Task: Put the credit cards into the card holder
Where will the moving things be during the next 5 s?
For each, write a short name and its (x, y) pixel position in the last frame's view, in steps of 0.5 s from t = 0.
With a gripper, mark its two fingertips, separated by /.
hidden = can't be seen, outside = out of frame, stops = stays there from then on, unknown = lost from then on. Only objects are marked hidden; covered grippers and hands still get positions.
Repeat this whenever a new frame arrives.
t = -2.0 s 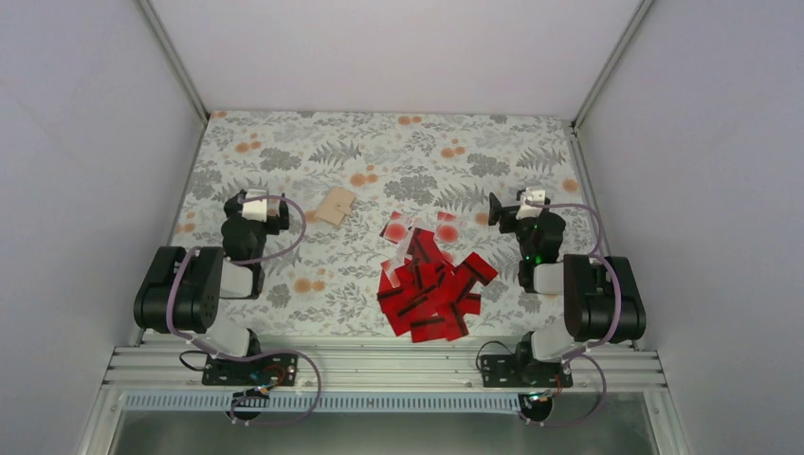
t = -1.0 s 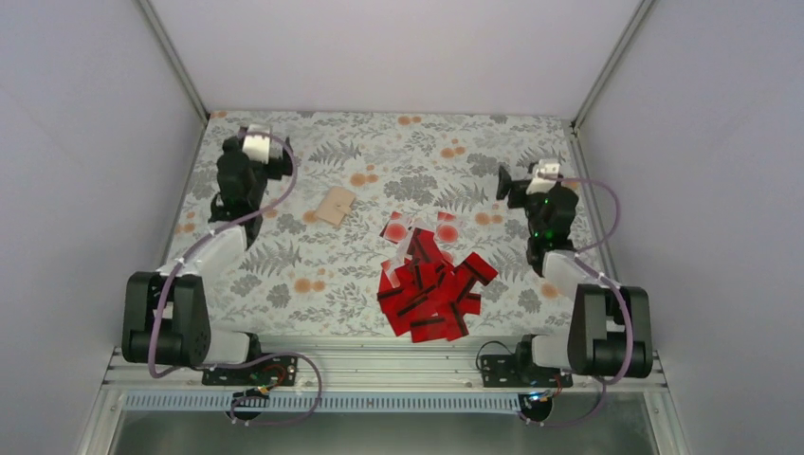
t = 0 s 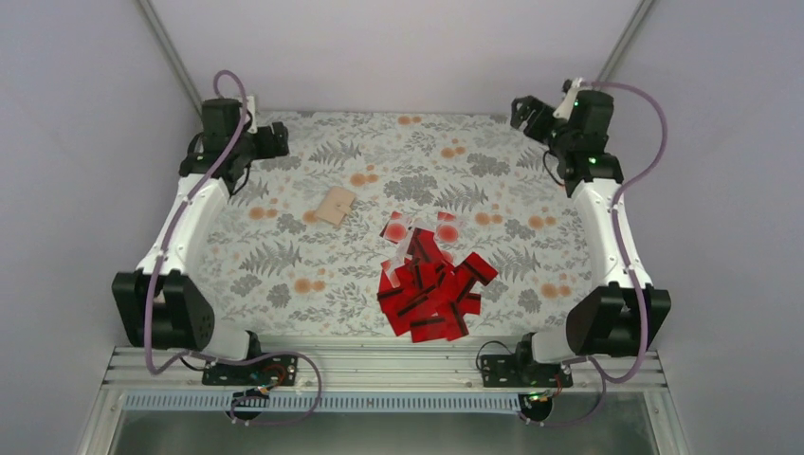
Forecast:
tan card holder: (334, 206) (334, 206) (336, 207) (338, 207) (340, 207) (350, 192) (354, 177) (360, 160) (363, 163) (366, 168) (370, 173)
robot's left gripper: (249, 135)/(286, 131) (293, 194)/(316, 192) (311, 208)/(327, 207) (314, 215)/(327, 215) (322, 215)/(324, 215) (331, 203)/(333, 203) (335, 192)/(336, 192) (341, 177)/(342, 177) (348, 177)/(350, 176) (337, 172)/(358, 175) (337, 176)/(343, 182)
robot's right gripper: (516, 102)/(549, 118) (488, 174)/(516, 194) (486, 179)/(515, 198) (486, 182)/(515, 200) (482, 185)/(510, 202) (453, 183)/(478, 199) (400, 164)/(418, 175) (377, 157)/(388, 165) (374, 147)/(376, 148) (371, 157)/(372, 158) (374, 158)/(374, 158)

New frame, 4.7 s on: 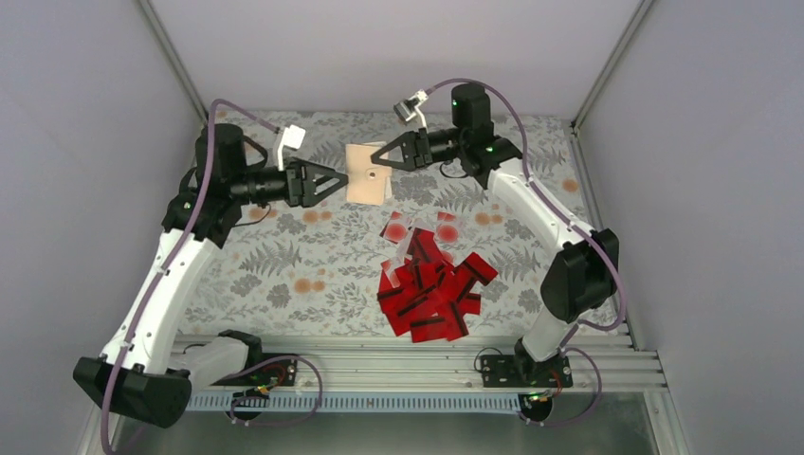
tan card holder: (368, 173) (372, 172) (366, 170) (363, 172) (363, 164) (356, 178) (354, 184) (352, 188) (355, 188) (360, 186) (363, 185)
robot's left gripper: (334, 173)/(346, 179) (342, 176)/(344, 182) (357, 176)/(358, 178) (370, 174)/(370, 175) (371, 167)/(372, 168) (359, 179)/(362, 179) (355, 189)/(358, 189) (354, 190)/(357, 190) (359, 191)/(361, 190) (367, 188)/(369, 188) (369, 187)/(371, 187)
robot's right gripper: (372, 160)/(372, 161) (376, 158)/(375, 158) (370, 156)/(369, 156) (365, 159)/(363, 159) (364, 155)/(362, 157) (382, 153)/(397, 155) (361, 183)/(384, 179) (371, 190)/(383, 189) (374, 191)/(389, 190) (382, 182)/(388, 182) (381, 183)/(382, 183)

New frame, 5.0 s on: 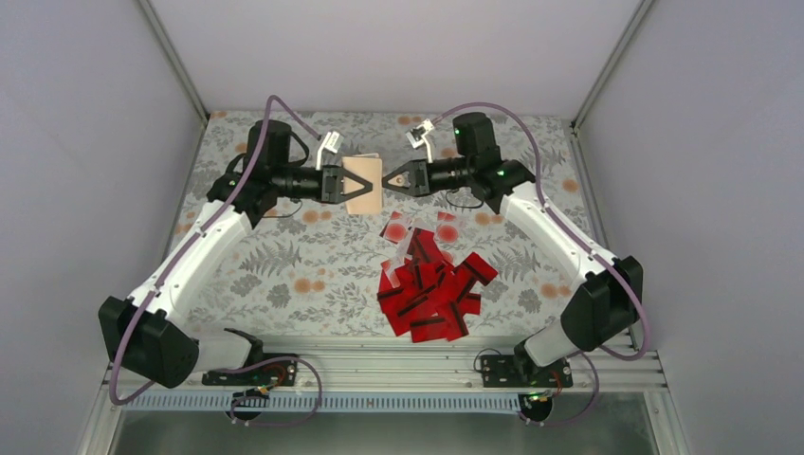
tan card holder: (363, 185) (365, 198) (361, 210) (347, 222) (334, 233) (337, 235) (339, 235) stops
robot's left gripper: (369, 187)/(371, 187) (363, 185)/(375, 187) (321, 210)/(352, 207) (277, 236)/(313, 226) (270, 244)/(306, 232) (281, 244)/(308, 235) (293, 239)/(310, 232) (300, 234)/(311, 226) (308, 234)/(318, 226) (314, 218)/(322, 212) (342, 217)/(350, 213)
robot's right gripper: (381, 183)/(382, 183) (384, 186)/(385, 186) (372, 202)/(373, 202) (334, 216)/(335, 217) (353, 228)/(354, 229) (373, 233)/(375, 234) (374, 234)/(375, 234) (373, 235)/(374, 235) (372, 235)/(373, 235) (371, 235)/(372, 235) (366, 234)/(367, 234)

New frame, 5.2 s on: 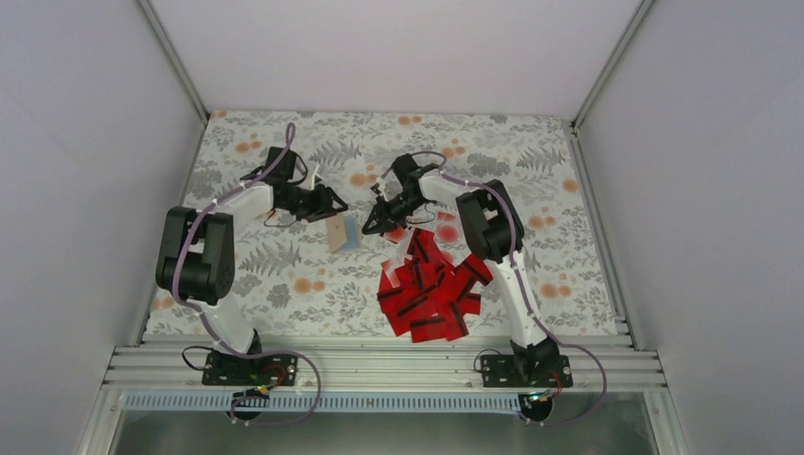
robot's left gripper: (336, 212)/(346, 208) (314, 198)/(331, 197) (291, 230)/(308, 227) (288, 237)/(305, 234) (281, 234)/(299, 231) (286, 234)/(303, 231) (300, 247)/(315, 242) (305, 243)/(311, 240) (310, 256)/(313, 255) (303, 244)/(315, 238) (308, 215)/(323, 213)
robot's right gripper: (364, 233)/(366, 234) (365, 228)/(377, 231) (371, 231)/(377, 232) (354, 235)/(362, 235) (330, 233)/(338, 233) (318, 241)/(327, 243) (317, 241)/(327, 242) (326, 235)/(335, 237) (361, 218)/(371, 218) (396, 222)/(410, 221) (423, 234)/(440, 234)

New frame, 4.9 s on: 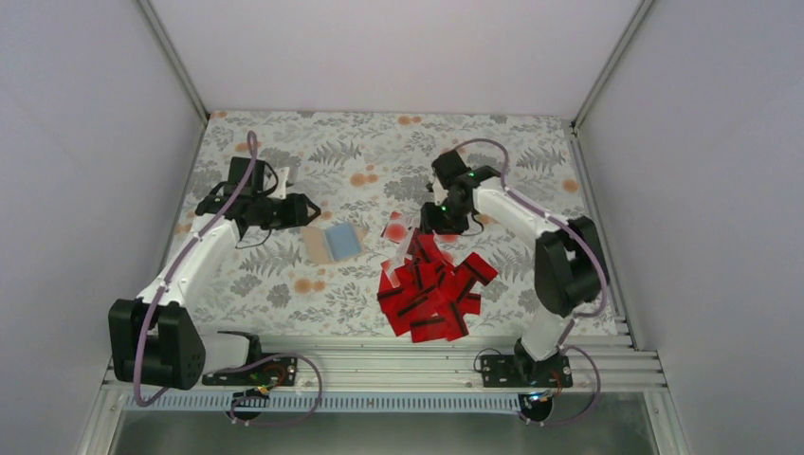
robot's left gripper: (304, 215)/(319, 212) (357, 243)/(368, 246) (388, 282)/(396, 288) (402, 268)/(415, 270) (407, 272)/(422, 273) (410, 272)/(425, 272) (411, 272)/(426, 272) (414, 272)/(428, 271) (414, 269)/(426, 268) (424, 259)/(434, 258) (407, 256)/(422, 259)
robot's right gripper: (421, 231)/(439, 231) (437, 268)/(451, 273) (442, 289)/(457, 296) (436, 266)/(449, 274) (435, 269)/(444, 275) (435, 274)/(440, 278) (435, 278)/(439, 281) (433, 280)/(435, 282) stops

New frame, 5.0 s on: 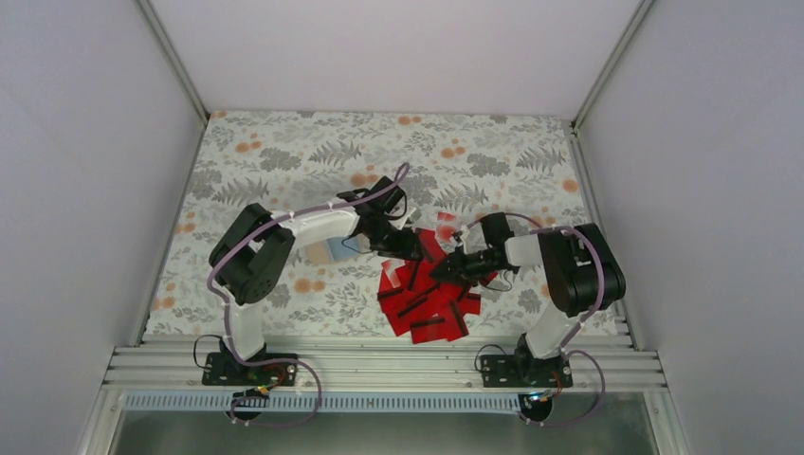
robot's left gripper: (407, 257)/(422, 259) (406, 268)/(425, 271) (404, 266)/(420, 265) (404, 263)/(417, 260) (423, 252)/(433, 250) (393, 245)/(414, 248) (391, 252)/(412, 258) (433, 254)/(449, 260) (451, 262)/(465, 267) stops
robot's right gripper: (430, 275)/(433, 278) (429, 274)/(432, 276) (424, 271)/(426, 274) (420, 268)/(423, 271) (415, 262)/(418, 265) (414, 258)/(419, 263) (433, 247)/(447, 251) (460, 282)/(477, 291) (467, 289)/(475, 295) (463, 285)/(470, 291) (463, 284)/(467, 288)

